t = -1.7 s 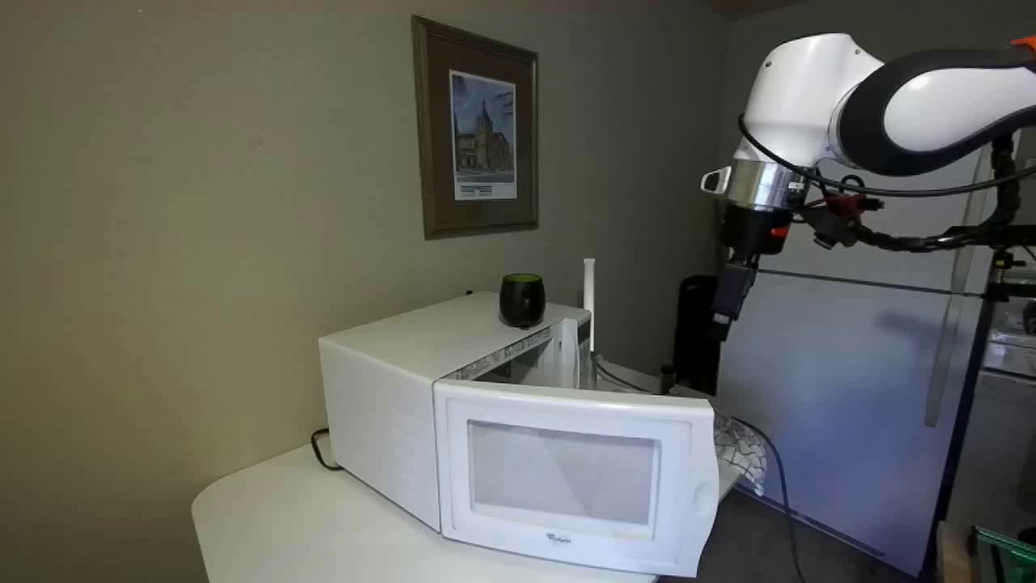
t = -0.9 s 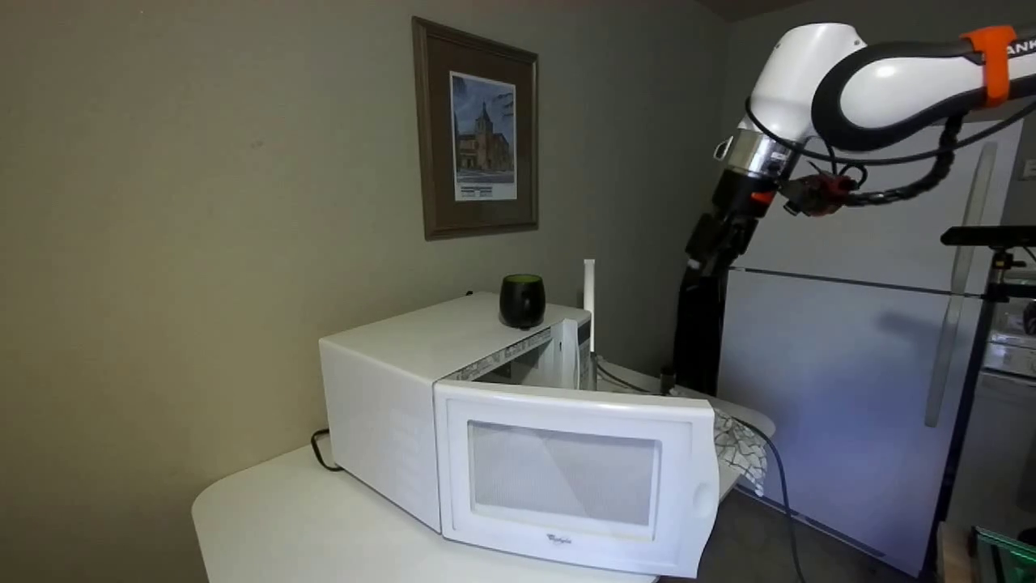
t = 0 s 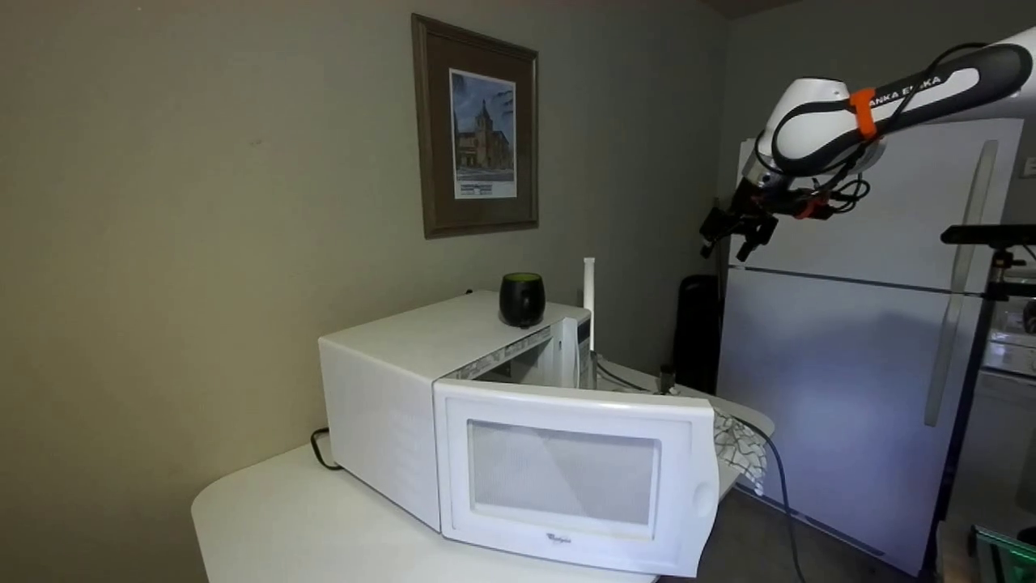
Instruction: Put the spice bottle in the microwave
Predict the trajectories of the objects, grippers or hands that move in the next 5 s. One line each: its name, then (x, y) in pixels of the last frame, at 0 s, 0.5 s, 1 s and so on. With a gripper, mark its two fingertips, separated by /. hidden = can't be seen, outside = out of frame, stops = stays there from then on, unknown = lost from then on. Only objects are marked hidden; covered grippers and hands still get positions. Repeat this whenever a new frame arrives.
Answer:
gripper: (738, 260)/(705, 258) (750, 272)/(720, 269) (728, 324)/(699, 316) (725, 323)/(696, 316) (717, 328)/(689, 324) (689, 358)/(665, 363) (685, 356)/(661, 361) (678, 369)/(654, 374) stops

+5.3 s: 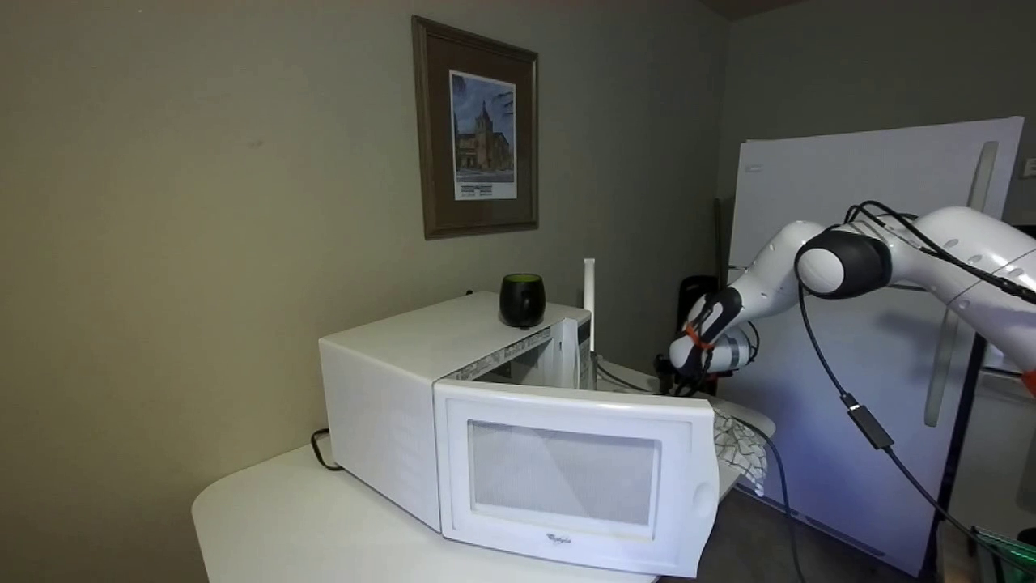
small dark spice bottle: (665, 382) (664, 381) (651, 364) (634, 376) (631, 391) (633, 404) (610, 403) (601, 401) (582, 393) (570, 396) (559, 398)
gripper: (680, 373)/(659, 375) (673, 374)/(659, 376) (658, 362)/(645, 364) (634, 364)/(623, 367) (640, 385)/(633, 389) (645, 401)/(647, 408) (608, 394)/(610, 405) (607, 391)/(607, 401) (589, 382)/(583, 392) (575, 386)/(572, 397) (564, 387)/(560, 397)

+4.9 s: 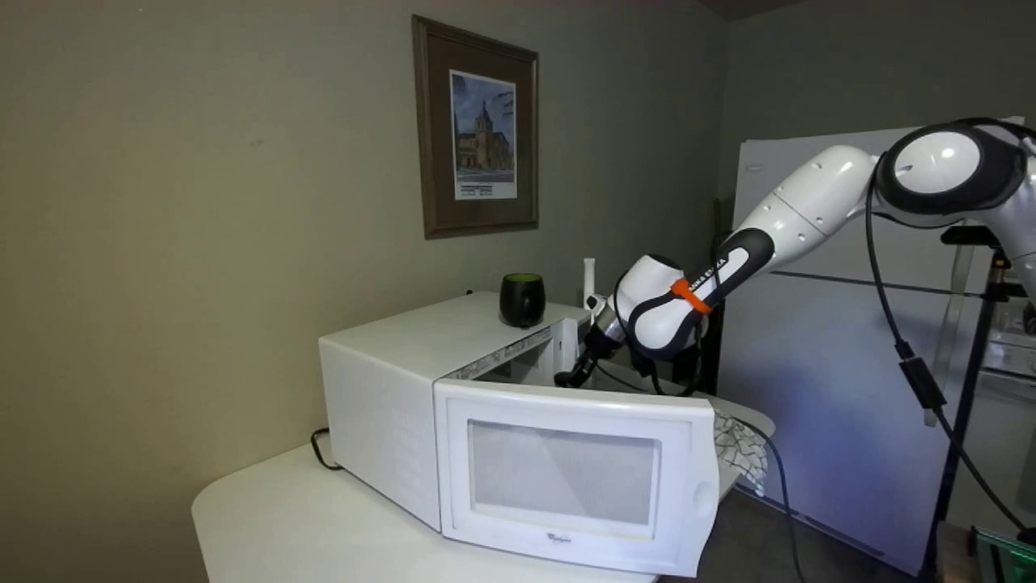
gripper: (568, 383)/(565, 393) (548, 394)/(543, 405) (526, 395)/(522, 406) (508, 395)/(503, 406) (500, 401)/(494, 413) (499, 405)/(494, 417) (499, 405)/(494, 418) (499, 406)/(493, 418) (500, 405)/(494, 417) stops

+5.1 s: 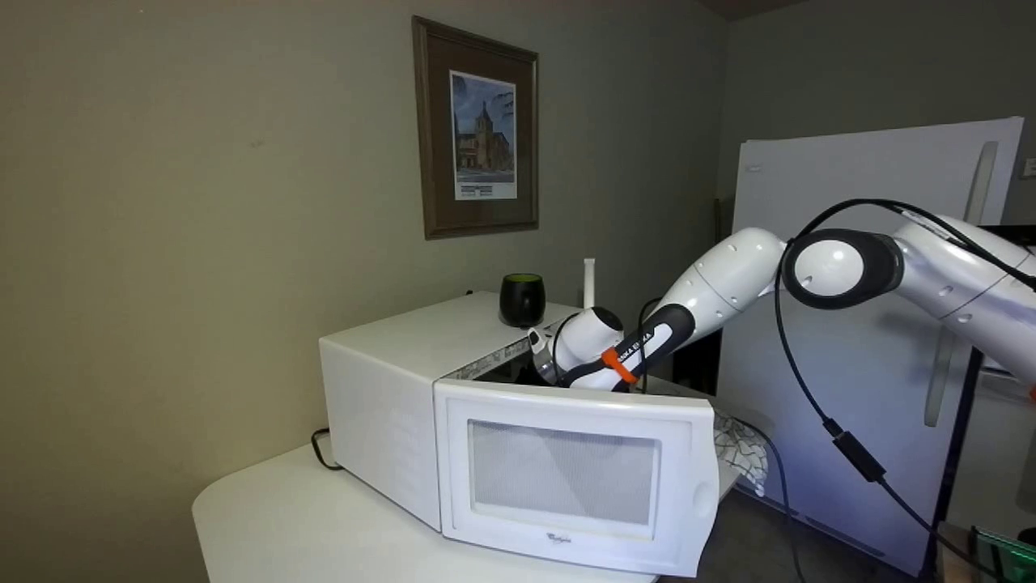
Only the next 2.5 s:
gripper: (506, 397)/(494, 420) (514, 410)/(503, 433) (543, 406)/(532, 429) (581, 403)/(572, 423) (625, 401)/(613, 419) (697, 377)/(679, 396)

